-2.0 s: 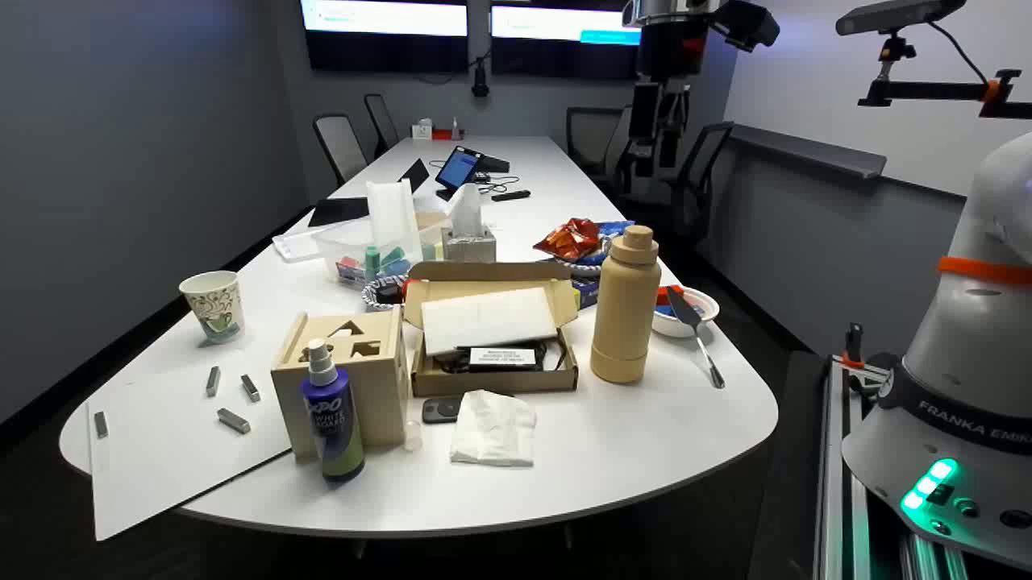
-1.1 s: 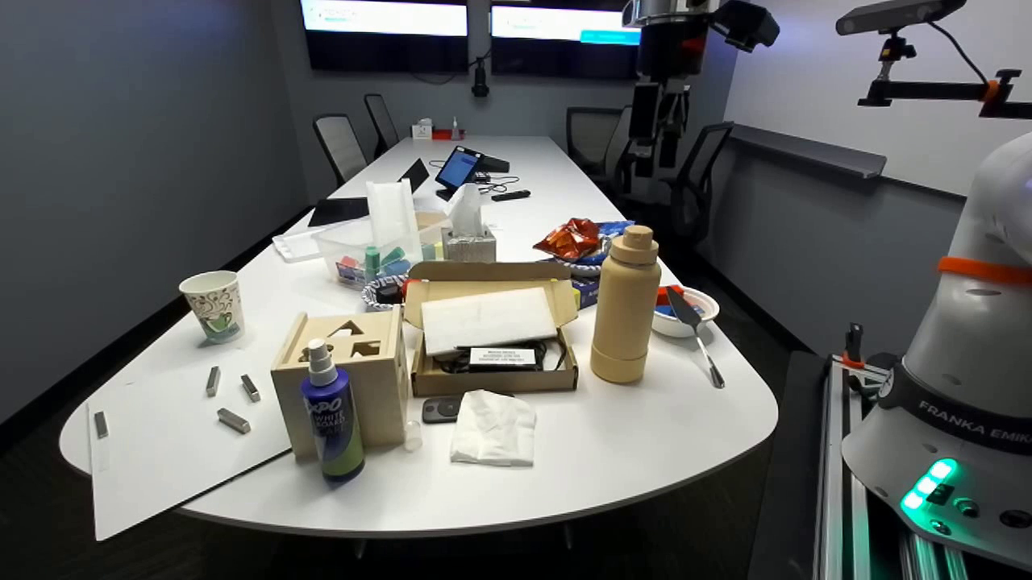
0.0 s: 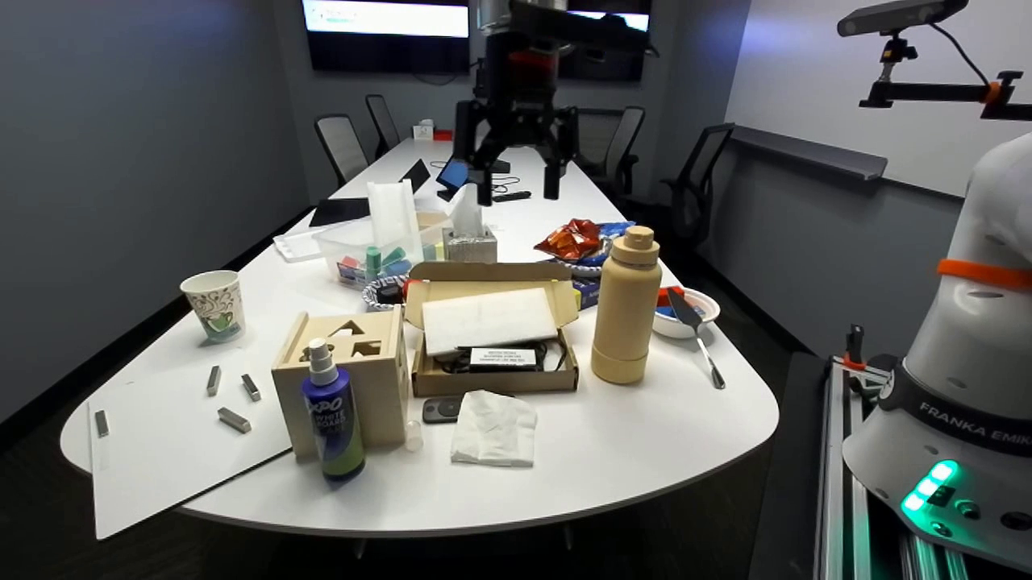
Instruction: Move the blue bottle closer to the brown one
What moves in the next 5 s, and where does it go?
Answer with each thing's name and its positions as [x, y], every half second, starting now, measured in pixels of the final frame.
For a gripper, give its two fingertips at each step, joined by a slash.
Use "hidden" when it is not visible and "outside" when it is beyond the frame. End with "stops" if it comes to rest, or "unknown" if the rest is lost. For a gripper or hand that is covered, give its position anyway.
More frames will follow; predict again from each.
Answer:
blue Expo spray bottle: [332, 416] [332, 416] [332, 416] [332, 416] [332, 416] [332, 416] [327, 417] [332, 414] [343, 385] [353, 331] [424, 301]
gripper: [550, 199]/[490, 206] [465, 260]/[391, 276] [405, 300]/[322, 320] [379, 332]/[297, 352] [365, 349]/[284, 371] [353, 353]/[277, 373] [332, 366]/[304, 373] [338, 365]/[311, 373] [343, 339]/[316, 348] [357, 272]/[328, 276] [431, 234]/[403, 237]

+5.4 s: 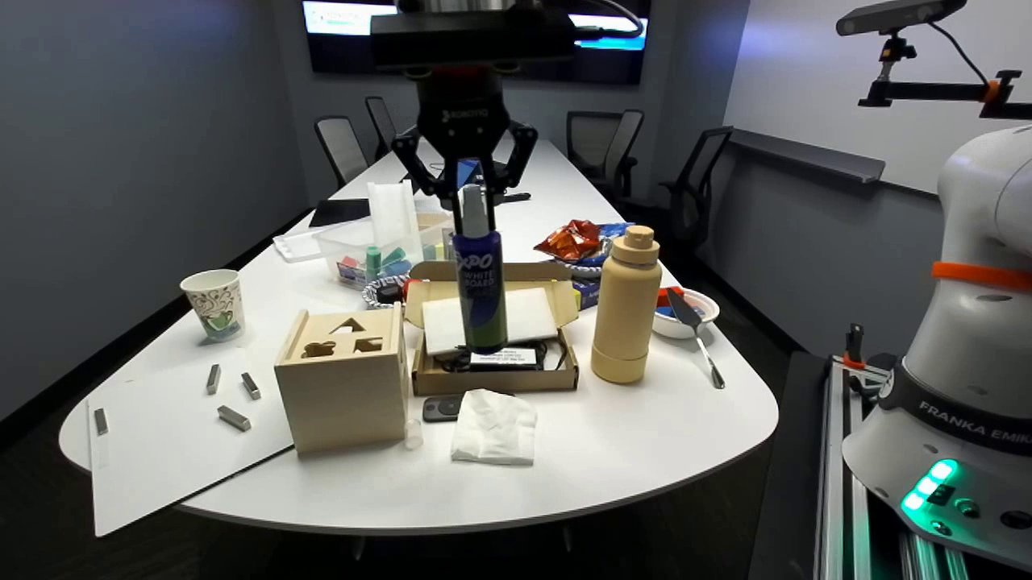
blue Expo spray bottle: [480, 277] [513, 279] [518, 285] [541, 296] [565, 306] [586, 319] [597, 341] [609, 363] [616, 379] stops
gripper: [488, 226]/[461, 229] [523, 228]/[497, 232] [526, 235]/[500, 239] [544, 245]/[519, 247] [579, 262]/[556, 263] [601, 278]/[580, 279] [614, 299]/[595, 301] [617, 318]/[599, 322] [624, 336]/[606, 341] [622, 332]/[594, 339] [641, 298]/[586, 311]

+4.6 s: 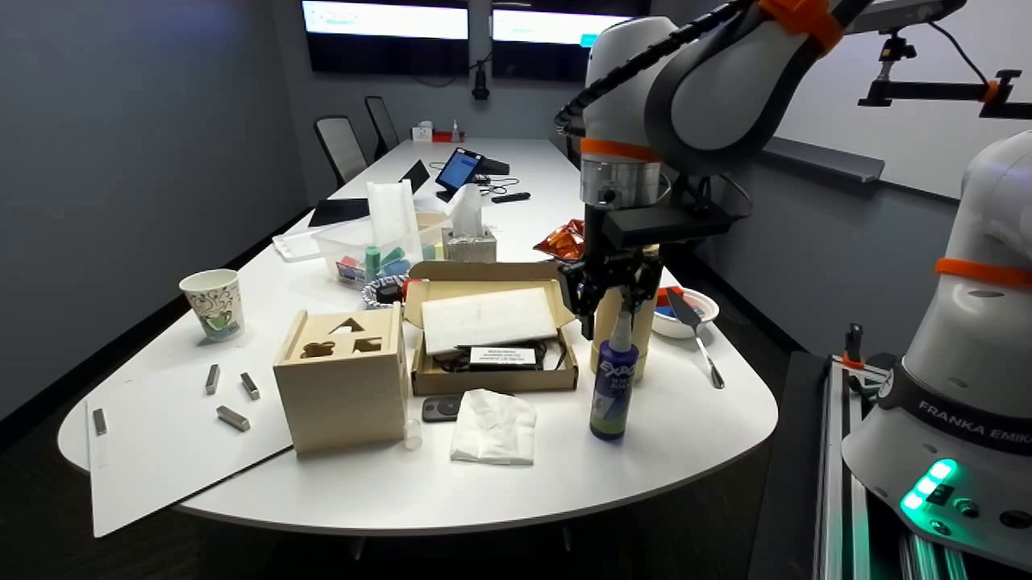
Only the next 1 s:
gripper: [624, 329]/[589, 337] [646, 286]/[590, 299] [668, 216]/[606, 226]

